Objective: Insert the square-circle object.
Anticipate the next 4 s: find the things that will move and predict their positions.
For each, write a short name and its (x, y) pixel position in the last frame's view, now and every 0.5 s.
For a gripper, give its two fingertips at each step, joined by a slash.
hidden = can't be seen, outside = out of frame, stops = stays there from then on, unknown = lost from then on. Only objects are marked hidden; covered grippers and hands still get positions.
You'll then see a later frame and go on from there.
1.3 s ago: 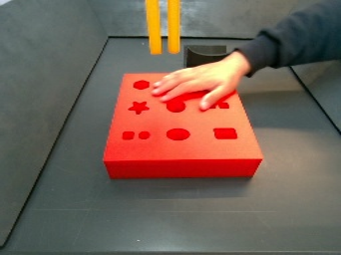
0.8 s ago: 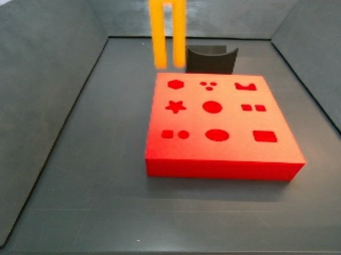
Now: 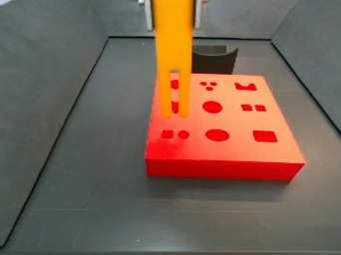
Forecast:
yellow two-pronged square-circle peg: (174, 56) (180, 65) (181, 71) (177, 76) (177, 81) (177, 85) (178, 91) (179, 101) (184, 112)
gripper: (190, 25)/(156, 27) (195, 42)/(163, 43) (196, 48)/(164, 49) (193, 52)/(161, 53) (193, 61)/(162, 62) (190, 65)/(159, 66) (193, 62)/(163, 63) (190, 79)/(160, 79) (201, 103)/(173, 101)

